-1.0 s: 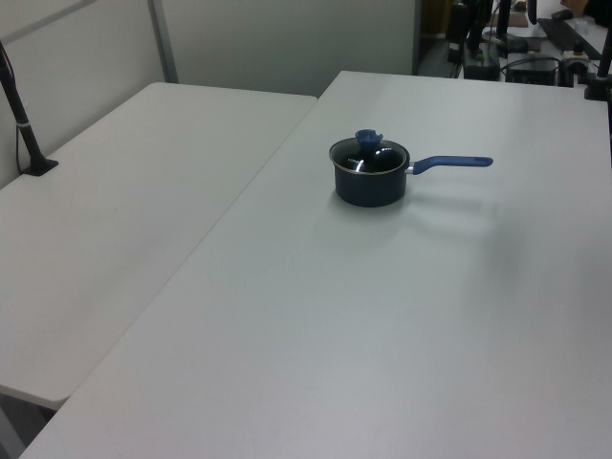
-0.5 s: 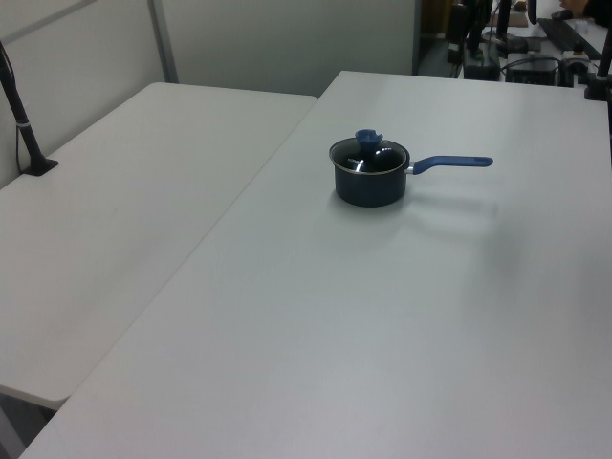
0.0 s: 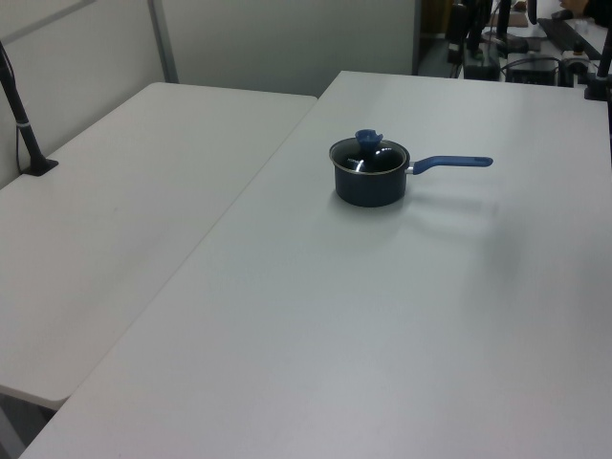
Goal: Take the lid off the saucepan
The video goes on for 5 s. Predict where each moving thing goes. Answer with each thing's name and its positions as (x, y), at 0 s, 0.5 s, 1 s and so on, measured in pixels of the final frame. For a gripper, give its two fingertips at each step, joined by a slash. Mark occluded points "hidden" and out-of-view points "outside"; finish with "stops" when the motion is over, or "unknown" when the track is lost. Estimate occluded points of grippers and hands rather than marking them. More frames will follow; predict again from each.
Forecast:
glass lid with blue knob: (369, 154) (369, 154) (369, 154) (369, 154) (369, 154) (369, 154) (366, 154) (371, 134) (411, 114) (468, 119) (487, 145)
gripper: (471, 51)/(453, 64) (469, 54)/(454, 68) (458, 61)/(447, 77) (420, 85)/(399, 99) (392, 122)/(364, 133) (386, 130)/(357, 141) (377, 143)/(357, 151) (373, 134)/(355, 141) (416, 96)/(402, 106) (478, 99)/(470, 111) (493, 134)/(487, 146)

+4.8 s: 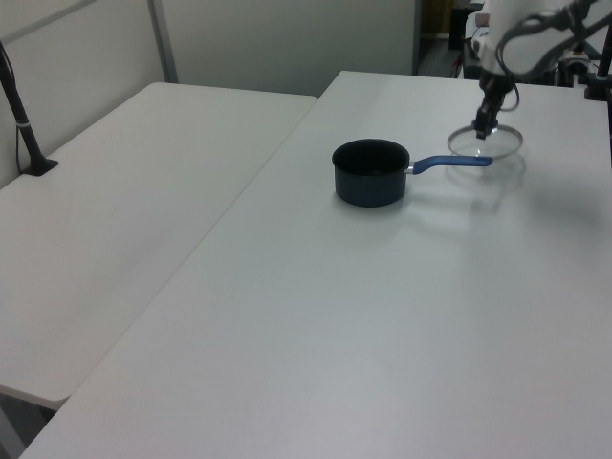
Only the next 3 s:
glass lid with blue knob: (486, 140) (489, 153) (476, 180) (484, 185) stops
gripper: (489, 128)/(482, 140) (491, 141)/(486, 154) (475, 169)/(472, 183) (486, 173)/(486, 189) (494, 156)/(492, 181) (484, 80)/(467, 101) (485, 38)/(460, 54)

